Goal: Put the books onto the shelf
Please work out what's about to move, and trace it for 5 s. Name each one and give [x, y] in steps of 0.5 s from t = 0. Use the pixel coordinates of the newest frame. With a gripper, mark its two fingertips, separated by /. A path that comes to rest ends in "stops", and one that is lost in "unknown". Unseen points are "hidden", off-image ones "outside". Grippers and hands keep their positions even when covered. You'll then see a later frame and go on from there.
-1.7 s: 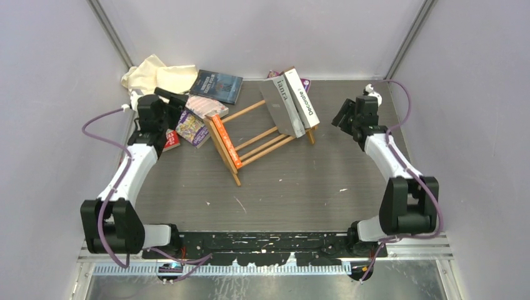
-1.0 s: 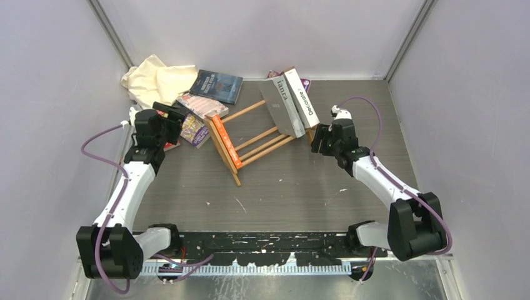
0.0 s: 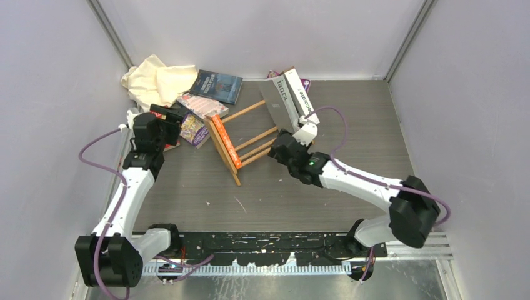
wooden shelf: [261, 133] [261, 133] [261, 133] [252, 130] [255, 133] [277, 138] [303, 140] [325, 138] [343, 135] [358, 132] [367, 122]
orange book: [226, 142] [226, 142] [226, 142] [226, 147] [230, 151] [248, 154] [269, 149] [288, 139] [305, 131] [321, 123] [329, 111]
grey book: [282, 107] [282, 107] [282, 107] [270, 102] [273, 104] [297, 113] [325, 117] [348, 118] [368, 121] [386, 121] [395, 114]
white Decorate book: [300, 99] [300, 99] [300, 99] [286, 91] [290, 94] [316, 103] [345, 109] [370, 112] [391, 116] [408, 118] [416, 114]
robot's left gripper: [180, 127]/[185, 110] [177, 130]/[182, 112] [177, 130]/[182, 112] [179, 131]/[185, 114] [181, 132]/[189, 115] [185, 133]/[194, 117] [190, 135]/[199, 119] [193, 136]/[204, 121] [200, 135]/[211, 121] [206, 132]/[218, 120] [210, 130]/[223, 118]
robot's right gripper: [274, 146]/[289, 152] [261, 144]/[274, 153] [257, 148]/[266, 155] [258, 149]/[260, 152] [260, 151]/[262, 154] [280, 158]/[282, 161] [304, 161]/[305, 164] [320, 159]/[321, 163] [336, 157]/[337, 161] [351, 154]/[351, 158] [355, 143]/[354, 147]

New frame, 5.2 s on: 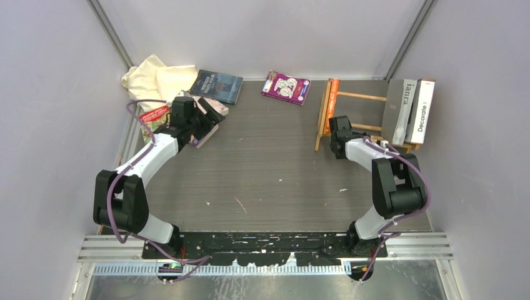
wooden shelf: [369, 119] [365, 107] [363, 101] [362, 96] [361, 90] [361, 84] [360, 80] [356, 80] [349, 80] [338, 80] [325, 84]
orange book: [331, 107] [327, 97] [326, 92] [325, 86] [325, 80] [325, 74] [324, 69] [320, 68] [313, 68] [301, 71] [290, 80]
grey book: [398, 111] [392, 97] [389, 90] [386, 82] [385, 77] [383, 71] [382, 67] [380, 66] [376, 65] [365, 66] [350, 68]
white Decorate book: [418, 112] [412, 97] [409, 89] [406, 81] [405, 75] [404, 69] [402, 65] [399, 64] [392, 64] [380, 65] [367, 65]
magenta book: [286, 87] [286, 87] [286, 87] [286, 87] [285, 87] [285, 87] [285, 87] [284, 87] [278, 87] [266, 90] [254, 96]
robot's right gripper: [352, 136]/[352, 139] [347, 123]/[347, 126] [348, 120]/[348, 124] [347, 112]/[347, 116] [345, 103]/[345, 106] [344, 97]/[344, 100] [342, 96]/[343, 100] [336, 95]/[338, 100] [327, 96]/[330, 102] [314, 96]/[318, 103] [305, 101]/[310, 107]

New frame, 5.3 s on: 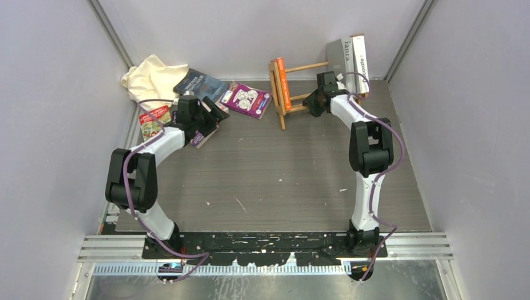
wooden shelf: [317, 86] [317, 86] [317, 86] [317, 86] [317, 86] [317, 86] [323, 84] [326, 83] stops
orange book: [283, 85] [283, 85] [283, 85] [283, 85] [283, 85] [283, 85] [287, 80] [289, 76] stops
robot's left gripper: [217, 127]/[227, 115] [217, 127]/[227, 115] [216, 127]/[227, 115] [213, 126]/[222, 113] [209, 102]/[215, 87] [220, 95]/[226, 81] [231, 90]/[237, 77] [234, 96]/[241, 84] [234, 99]/[241, 88] [233, 101]/[240, 90] [230, 103]/[238, 93]
robot's right gripper: [303, 106]/[308, 112] [303, 106]/[308, 112] [298, 101]/[306, 110] [307, 89]/[318, 98] [267, 91]/[282, 95] [259, 103]/[272, 105] [259, 97]/[272, 100] [259, 103]/[272, 105] [259, 104]/[272, 107] [256, 108]/[269, 112] [255, 106]/[264, 110]

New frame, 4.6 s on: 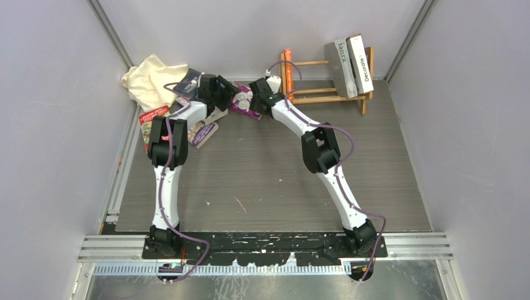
grey book: [340, 69] [338, 71] [333, 75] [324, 81] stops
magenta book: [244, 101] [243, 100] [243, 100] [244, 104] [247, 111] [248, 121] [246, 129] [243, 137] [241, 144] [241, 147] [241, 149]
robot's left gripper: [232, 102]/[240, 91] [229, 103]/[238, 93] [227, 103]/[236, 92] [226, 107]/[235, 95] [229, 109]/[240, 97] [233, 133]/[247, 120] [224, 162]/[236, 142] [230, 160]/[238, 139] [231, 160]/[235, 141] [231, 146]/[232, 141] [227, 147]/[229, 142]
robot's right gripper: [256, 108]/[268, 111] [258, 106]/[263, 108] [259, 105]/[260, 106] [260, 110]/[261, 111] [266, 113]/[267, 114] [263, 125]/[264, 125] [261, 134]/[262, 134] [257, 140]/[258, 140] [252, 146]/[253, 146] [255, 149]/[256, 149] [263, 138]/[276, 141]

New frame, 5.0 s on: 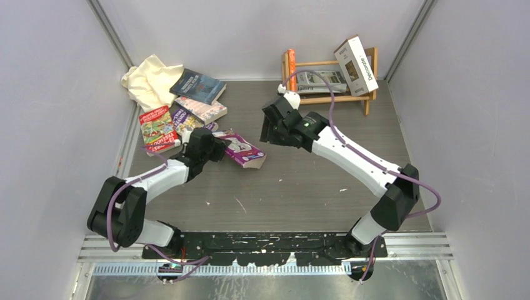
magenta book: [240, 149] [236, 142] [233, 134] [235, 131] [237, 128] [238, 124] stops
robot's left gripper: [227, 146]/[229, 142] [222, 137]/[226, 133] [221, 128]/[225, 124] [223, 123]/[227, 120] [226, 121]/[230, 118] [227, 117]/[231, 113] stops
robot's right gripper: [264, 137]/[278, 139] [306, 107]/[321, 106] [314, 98]/[326, 93] [316, 85]/[329, 81] [314, 88]/[327, 83] [315, 84]/[329, 78] [314, 85]/[328, 79] [313, 88]/[326, 82] [317, 87]/[320, 85] [320, 85]/[320, 85] [321, 84]/[322, 84]

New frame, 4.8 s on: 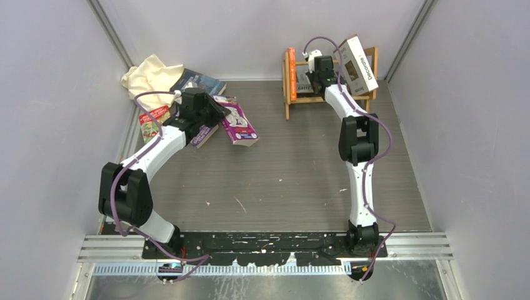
robot's right gripper: [321, 85]/[321, 85] [325, 78]/[325, 78] [318, 80]/[328, 77] [313, 83]/[324, 79] [312, 89]/[323, 84] [313, 87]/[322, 83] [319, 85]/[319, 85] [321, 84]/[321, 84] [325, 77]/[325, 77] [316, 81]/[328, 76] [313, 85]/[324, 81]

